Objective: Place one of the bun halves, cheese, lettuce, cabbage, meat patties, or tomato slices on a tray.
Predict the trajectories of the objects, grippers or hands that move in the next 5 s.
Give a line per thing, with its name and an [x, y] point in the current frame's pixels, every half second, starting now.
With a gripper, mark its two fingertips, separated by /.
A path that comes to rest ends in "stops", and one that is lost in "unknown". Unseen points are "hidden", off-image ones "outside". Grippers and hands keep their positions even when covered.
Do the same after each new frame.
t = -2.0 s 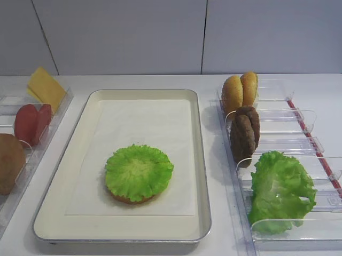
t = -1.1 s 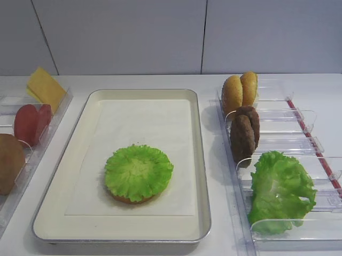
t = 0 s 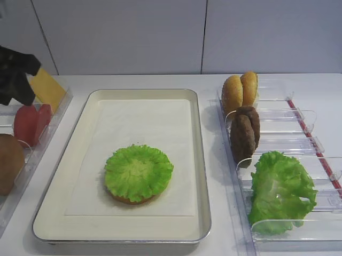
red tomato slice: [42, 124] [41, 124] [37, 119] [55, 89] [106, 125] [130, 146] [137, 158] [134, 168] stops
robot's left gripper: [13, 101]/[31, 102] [34, 119]/[50, 120] [32, 116]/[35, 117] [49, 76]/[52, 76] [103, 128]/[106, 127] [124, 142]/[126, 141] [130, 159]/[131, 157] [124, 171]/[126, 170] [118, 174]/[127, 168] [115, 157]/[125, 150] [111, 161]/[122, 154]

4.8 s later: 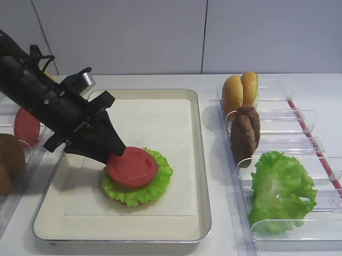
red tomato slice: [132, 167] [135, 171] stops
robot's left gripper: [112, 160]/[122, 153] [115, 168]/[126, 162] [93, 151]/[106, 147] [20, 111]/[38, 111] outside outside outside outside outside outside outside

